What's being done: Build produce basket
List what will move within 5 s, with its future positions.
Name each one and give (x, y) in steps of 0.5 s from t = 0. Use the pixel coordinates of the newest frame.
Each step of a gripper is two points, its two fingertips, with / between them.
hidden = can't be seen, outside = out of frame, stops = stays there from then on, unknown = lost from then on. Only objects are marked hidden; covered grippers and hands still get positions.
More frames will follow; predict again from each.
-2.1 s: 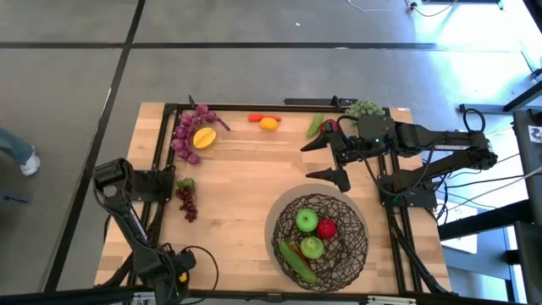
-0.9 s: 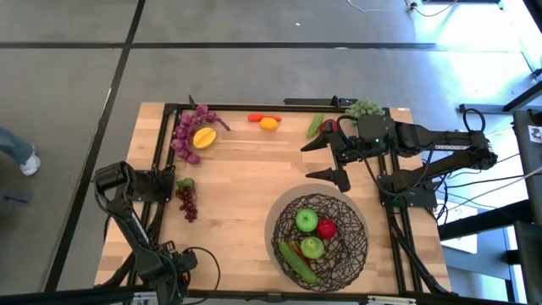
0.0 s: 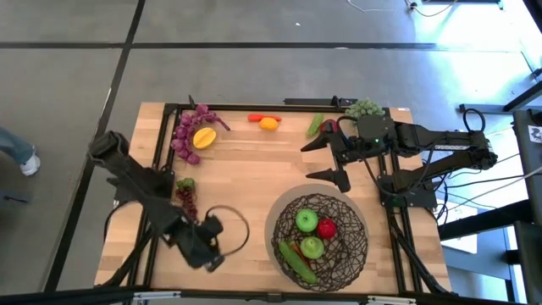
yellow lemon: (207, 248) (260, 222) (286, 225) (290, 228) (290, 228) (290, 228) (291, 228) (291, 229) (291, 229) (291, 231) (289, 236)
robot's left gripper: (216, 247)/(221, 255) (267, 218)/(270, 225) (293, 219)/(296, 227) (297, 223)/(299, 231) (297, 222)/(300, 230) (297, 222)/(300, 230) (296, 224)/(299, 231) (296, 225)/(299, 231) (298, 224)/(301, 231) (297, 228)/(299, 235) (296, 231)/(298, 238)
robot's right gripper: (306, 176)/(301, 152) (326, 198)/(319, 177) (327, 202)/(321, 180) (325, 201)/(319, 180) (325, 202)/(319, 180) (334, 222)/(324, 200) (335, 228)/(323, 206) (327, 233)/(315, 211) (317, 235)/(311, 216) (311, 240)/(301, 217) (300, 250)/(287, 230)

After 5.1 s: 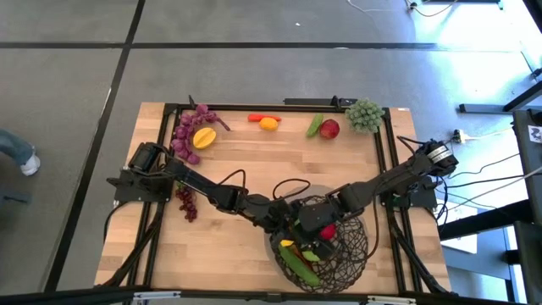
robot's right gripper: (299, 252)/(286, 232) (298, 253)/(286, 232) (299, 255)/(285, 235) (297, 256)/(282, 235) (292, 250)/(283, 236) (292, 249)/(286, 239) (298, 248)/(291, 238) (300, 248)/(294, 238) (294, 247)/(289, 236) (295, 249)/(288, 239) (299, 247)/(293, 237)

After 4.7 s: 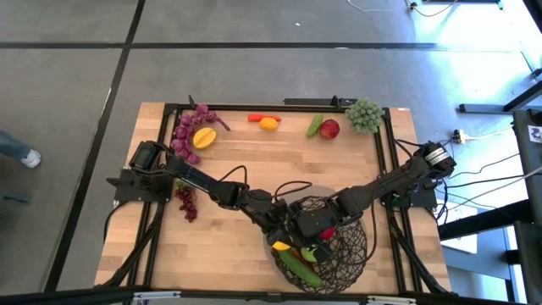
yellow lemon: (283, 241) (285, 238) (286, 240) (286, 240) (286, 240) (287, 239) (288, 236) (290, 233) (290, 235) (290, 239) (291, 239)
robot's left gripper: (291, 237)/(294, 243) (293, 236)/(295, 241) (295, 237)/(297, 242) (295, 237)/(297, 242) (292, 242)/(294, 247) (295, 235)/(298, 240) (296, 231)/(298, 237) (297, 228)/(299, 234) (297, 229)/(300, 236) (296, 229)/(300, 239) (292, 233)/(295, 243)
robot's right gripper: (296, 250)/(289, 240) (302, 243)/(296, 232) (309, 243)/(303, 232) stops

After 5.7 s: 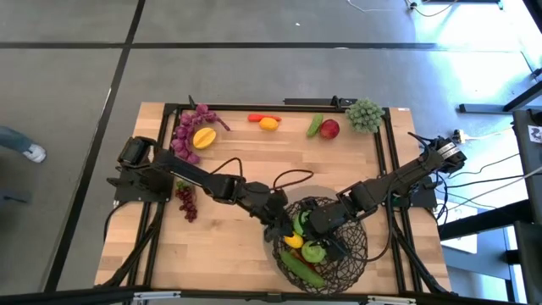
robot's left gripper: (292, 225)/(294, 236) (274, 206)/(277, 218) (264, 194)/(270, 205) (253, 176)/(263, 183) (248, 157)/(258, 164) (212, 178)/(227, 179) (186, 201)/(202, 197) (176, 200)/(191, 196) (182, 198)/(196, 195) (182, 198)/(194, 195) (187, 198)/(195, 197)
robot's right gripper: (310, 246)/(304, 236) (308, 247)/(302, 237) (307, 230)/(304, 219) (293, 187)/(293, 176) (292, 167)/(294, 157) (296, 157)/(297, 147) (296, 158)/(297, 147) (296, 158)/(297, 147) (294, 157)/(295, 147) (293, 159)/(294, 148) (295, 168)/(292, 158)

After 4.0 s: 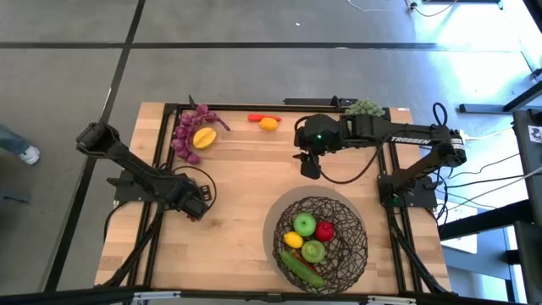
dark red grape bunch: (189, 199) (189, 199) (190, 199) (199, 196) (219, 183) (255, 174) (290, 180) (319, 184) (330, 196) (331, 203) (331, 208)
robot's left gripper: (182, 198)/(196, 195) (182, 198)/(194, 195) (187, 198)/(195, 197) (204, 198)/(204, 198) (226, 188)/(226, 188) (259, 180)/(259, 180) (290, 189)/(290, 189) (317, 192)/(317, 192) (327, 203)/(327, 203) (331, 208)/(331, 208) (329, 213)/(329, 213)
robot's right gripper: (294, 157)/(295, 147) (293, 159)/(294, 148) (295, 168)/(292, 158) (309, 171)/(305, 161) (329, 170)/(324, 159) (337, 172)/(333, 161) (351, 175)/(346, 164) stops

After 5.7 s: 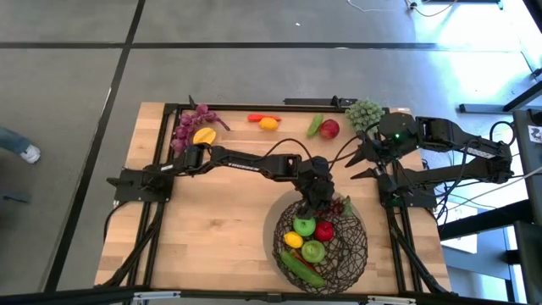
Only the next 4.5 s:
dark red grape bunch: (331, 208) (331, 210) (333, 221) stops
robot's left gripper: (332, 210)/(330, 213) (331, 209)/(330, 214) (331, 209)/(330, 213) (328, 193)/(326, 198) (309, 145)/(310, 150) (275, 118)/(279, 121) (251, 106)/(254, 110) (248, 101)/(251, 105) (251, 102)/(254, 106) (258, 111)/(258, 115)
robot's right gripper: (350, 179)/(346, 168) (351, 179)/(346, 168) (351, 179)/(346, 169) (355, 175)/(350, 164) (351, 161)/(351, 150) (334, 152)/(334, 141) (327, 137)/(327, 127) (328, 126)/(334, 121) (316, 125)/(319, 118) (316, 132)/(315, 123)

